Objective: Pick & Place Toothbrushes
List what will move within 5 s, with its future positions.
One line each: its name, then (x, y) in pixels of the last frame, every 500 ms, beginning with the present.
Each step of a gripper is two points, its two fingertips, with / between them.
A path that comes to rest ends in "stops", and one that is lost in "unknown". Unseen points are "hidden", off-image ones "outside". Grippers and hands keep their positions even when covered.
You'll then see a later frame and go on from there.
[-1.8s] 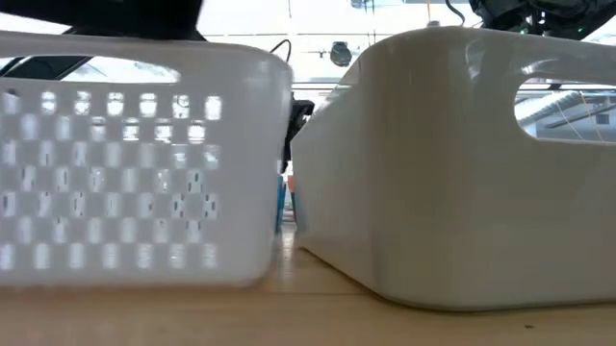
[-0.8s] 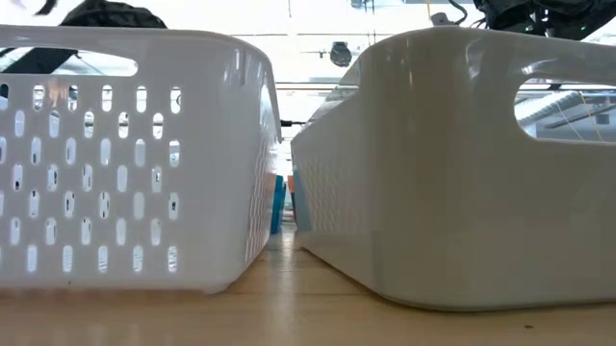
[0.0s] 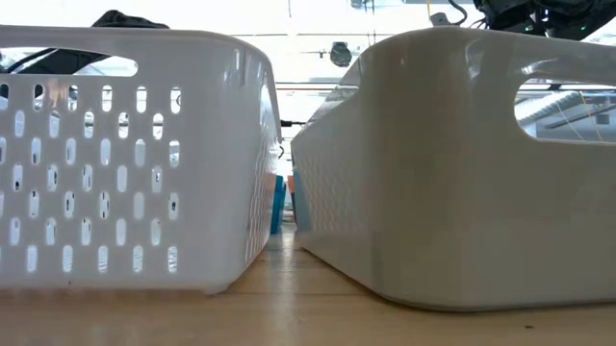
white perforated basket: (125, 160) (148, 159) (157, 159) stops
left gripper: (192, 216)/(173, 216) (189, 216)/(173, 216) (188, 216)/(173, 216) (188, 216)/(173, 216) (190, 214)/(176, 214) (204, 206)/(187, 206) (218, 196)/(198, 196) (224, 192)/(203, 192) (228, 192)/(206, 192) (228, 197)/(204, 197) (220, 208)/(197, 208)

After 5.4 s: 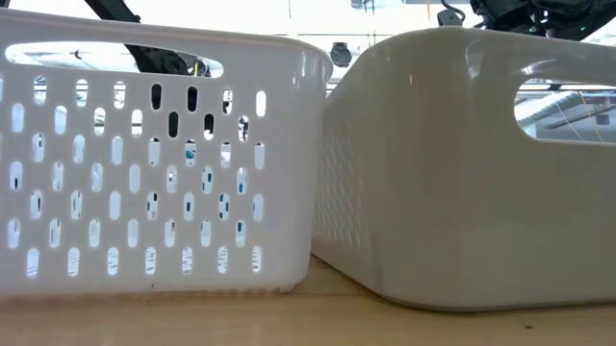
left gripper: (217, 211)/(197, 211) (212, 211)/(202, 211) (210, 198)/(200, 198) (215, 160)/(205, 160) (236, 122)/(226, 122) (261, 113)/(251, 113) (288, 125)/(278, 125) (296, 150)/(286, 150) (289, 171)/(279, 171) (286, 180)/(272, 180) (291, 183)/(268, 183)
right gripper: (452, 96)/(481, 96) (452, 96)/(481, 96) (452, 96)/(481, 96) (452, 96)/(481, 96) (453, 94)/(482, 95) (455, 80)/(484, 83) (456, 48)/(485, 57) (460, 33)/(488, 44) (461, 31)/(488, 42) (461, 27)/(486, 38) (463, 22)/(487, 34)

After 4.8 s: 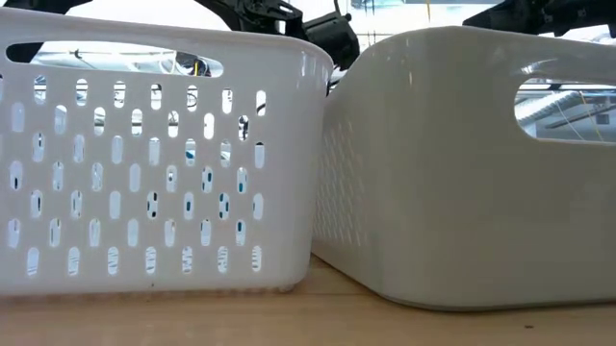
left gripper: (289, 183)/(269, 183) (294, 183)/(265, 183) (306, 163)/(277, 163) (279, 112)/(246, 112) (193, 82)/(149, 82) (118, 132)/(66, 132) (88, 186)/(39, 186) (79, 210)/(30, 210) (68, 219)/(26, 219) (56, 219)/(24, 219) (45, 217)/(24, 217)

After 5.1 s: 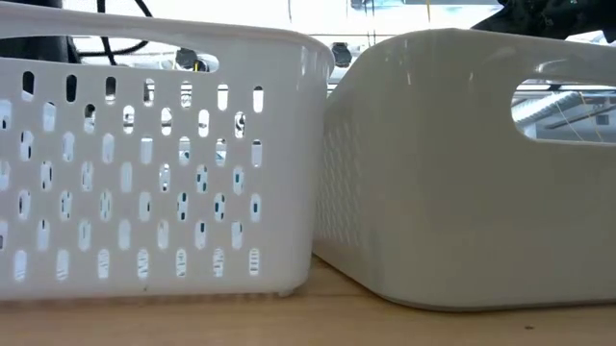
left gripper: (43, 216)/(24, 216) (53, 207)/(38, 207) (82, 197)/(67, 197) (104, 175)/(90, 175) (140, 141)/(128, 141) (161, 128)/(150, 128) (176, 68)/(164, 68) outside outside outside (321, 96)/(312, 96)

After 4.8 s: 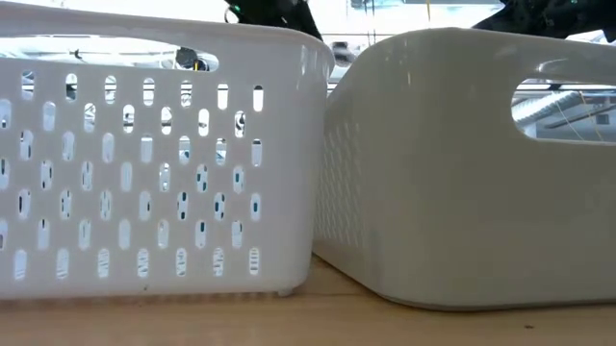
left gripper: (327, 77)/(318, 77) (312, 125)/(303, 125) (301, 156)/(292, 156) (295, 162)/(285, 162) (284, 178)/(274, 178) (294, 183)/(265, 183) (298, 168)/(269, 168) (318, 125)/(289, 125) (303, 38)/(265, 38) (249, 68)/(211, 71) (197, 70)/(174, 81)
right gripper: (462, 34)/(486, 43) (462, 34)/(486, 43) (462, 34)/(486, 43) (463, 34)/(487, 43) (465, 34)/(489, 43) (465, 34)/(489, 43) (465, 34)/(489, 43) (467, 41)/(491, 50) (467, 67)/(496, 72) (467, 91)/(499, 93) (461, 121)/(495, 121)

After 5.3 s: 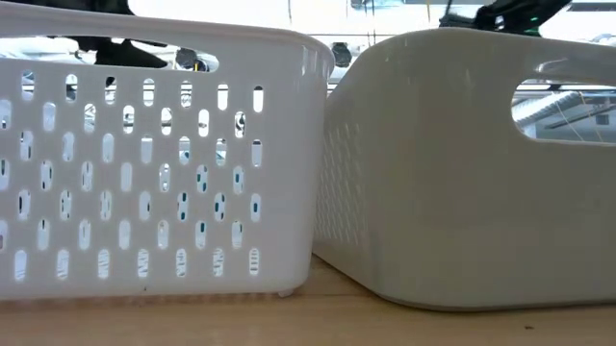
left gripper: (168, 44)/(167, 64) (153, 54)/(145, 66) (148, 59)/(135, 66) (148, 59)/(135, 66) (148, 59)/(135, 66) (149, 70)/(132, 81) (149, 77)/(130, 91) (149, 77)/(130, 91) (147, 78)/(129, 92) stops
right gripper: (452, 144)/(486, 144) (445, 184)/(475, 184) (443, 209)/(469, 209) (446, 216)/(461, 216) (448, 213)/(457, 213) (439, 180)/(449, 180) (414, 126)/(424, 127) (383, 72)/(393, 75) (367, 110)/(376, 112) (351, 154)/(361, 154) (342, 183)/(351, 183)

